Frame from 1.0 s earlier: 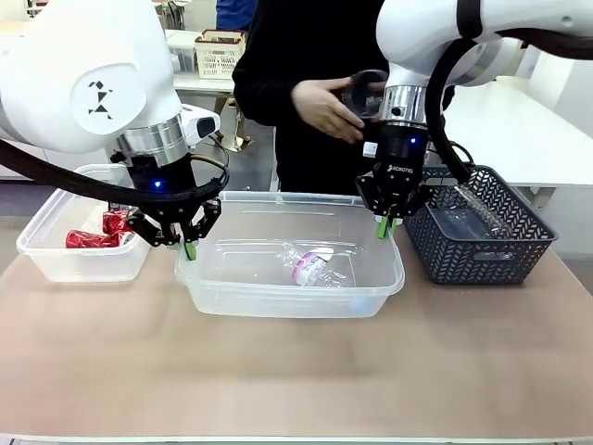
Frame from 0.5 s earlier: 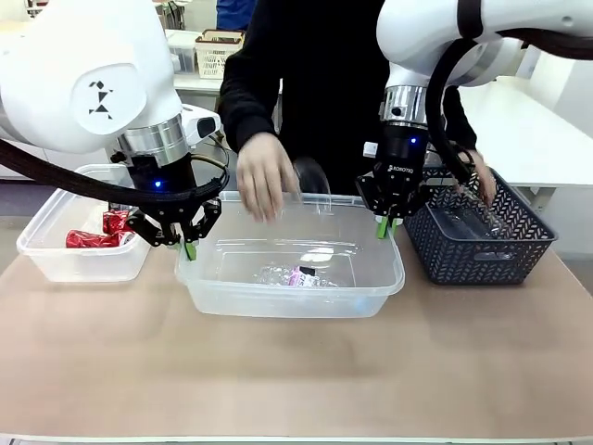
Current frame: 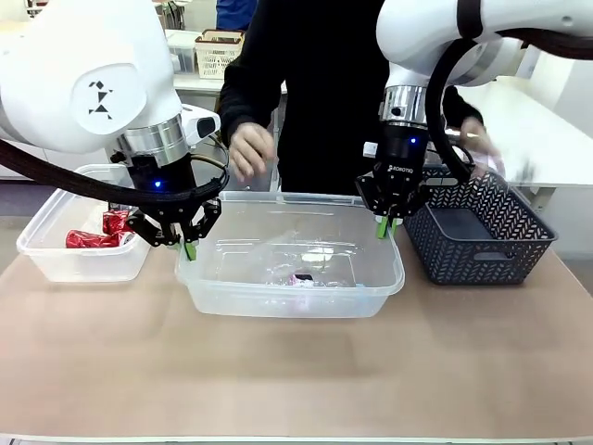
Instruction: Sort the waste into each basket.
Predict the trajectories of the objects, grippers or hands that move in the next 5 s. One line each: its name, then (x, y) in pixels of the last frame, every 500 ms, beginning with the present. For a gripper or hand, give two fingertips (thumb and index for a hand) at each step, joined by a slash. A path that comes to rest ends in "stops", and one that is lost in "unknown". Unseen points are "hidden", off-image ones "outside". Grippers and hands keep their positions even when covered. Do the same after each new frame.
clear plastic bin: (291, 255) (291, 255) (291, 255) (291, 255) (291, 255) (291, 255) (292, 243) (292, 227) (293, 215) stops
small bottle with pink label: (309, 291) (306, 297) (306, 297) (307, 297) (308, 297) (308, 297) (308, 282) (310, 263) (310, 248) stops
clear plastic cup: (287, 256) (293, 257) (302, 261) (320, 264) (323, 264) (323, 264) (323, 251) (323, 235) (322, 222) stops
tall clear plastic bottle: (485, 163) (308, 74) (285, 158) (274, 216) (271, 228) (271, 228) (273, 218) (275, 204) (276, 194) stops
hand on the left: (273, 158)/(263, 172) (325, 58)/(313, 89) (305, 127)/(301, 152) (289, 153)/(283, 171) (286, 169)/(280, 185) (261, 155)/(261, 191) (248, 156)/(256, 194) (239, 164)/(255, 196) (233, 170)/(254, 198) stops
hand on the right: (463, 140)/(496, 167) (336, 83)/(348, 127) (376, 119)/(373, 135) (432, 130)/(430, 141) (443, 130)/(443, 141) outside outside outside (347, 162)/(341, 196) stops
robot's left gripper: (192, 257)/(189, 257) (192, 257)/(189, 257) (192, 257)/(189, 257) (192, 257)/(189, 257) (192, 257)/(189, 257) (192, 257)/(189, 257) (203, 231)/(200, 232) (211, 215)/(208, 216) (209, 219)/(206, 219) (218, 216)/(196, 219) (219, 199)/(192, 205)
robot's right gripper: (386, 240)/(381, 239) (386, 240)/(381, 239) (386, 240)/(381, 239) (386, 240)/(381, 239) (386, 240)/(381, 239) (386, 240)/(381, 239) (386, 204)/(381, 203) (372, 199)/(368, 198) (373, 197)/(369, 197) (385, 197)/(359, 193) (392, 171)/(354, 158)

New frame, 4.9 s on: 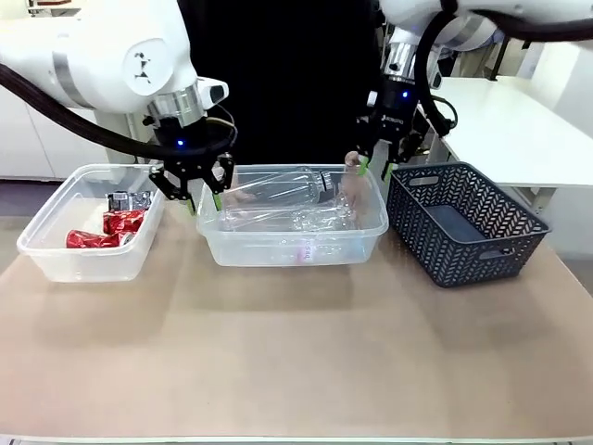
clear plastic bin: (293, 215) (294, 215) (293, 213) (290, 211) (287, 208) (269, 203) (238, 210) (209, 224) stops
small bottle with pink label: (310, 248) (312, 248) (312, 246) (310, 244) (308, 242) (266, 228) (216, 226) (187, 239) stops
clear plastic cup: (322, 222) (324, 222) (323, 220) (320, 217) (317, 215) (286, 213) (243, 222) (214, 237) stops
tall clear plastic bottle: (276, 194) (277, 193) (275, 191) (273, 189) (270, 187) (268, 183) (255, 190) (238, 206) stops
hand on the left: (232, 169)/(255, 197) (231, 167)/(255, 197) (230, 165)/(253, 196) (228, 163)/(251, 194) (226, 161)/(249, 192) (226, 156)/(238, 181) (223, 157)/(227, 181) (219, 165)/(223, 193) outside outside outside
hand on the right: (349, 164)/(341, 195) (350, 165)/(341, 195) (349, 164)/(340, 194) (347, 163)/(337, 194) (344, 162)/(335, 193) (328, 175)/(321, 221) (296, 202)/(291, 250) (282, 210)/(278, 232) (317, 181)/(314, 189) (339, 178)/(336, 188) (360, 176)/(359, 186)
robot's left gripper: (226, 204)/(186, 210) (212, 140)/(170, 159) (211, 140)/(167, 160) (211, 139)/(167, 159) (220, 98)/(181, 132) (98, 49)/(99, 114) (124, 30)/(118, 97) (118, 33)/(113, 99) stops
robot's right gripper: (384, 180)/(359, 174) (397, 149)/(364, 129) (405, 159)/(369, 144) (404, 155)/(369, 139) (456, 114)/(448, 61) (527, 97)/(548, 28) (520, 89)/(539, 17) stops

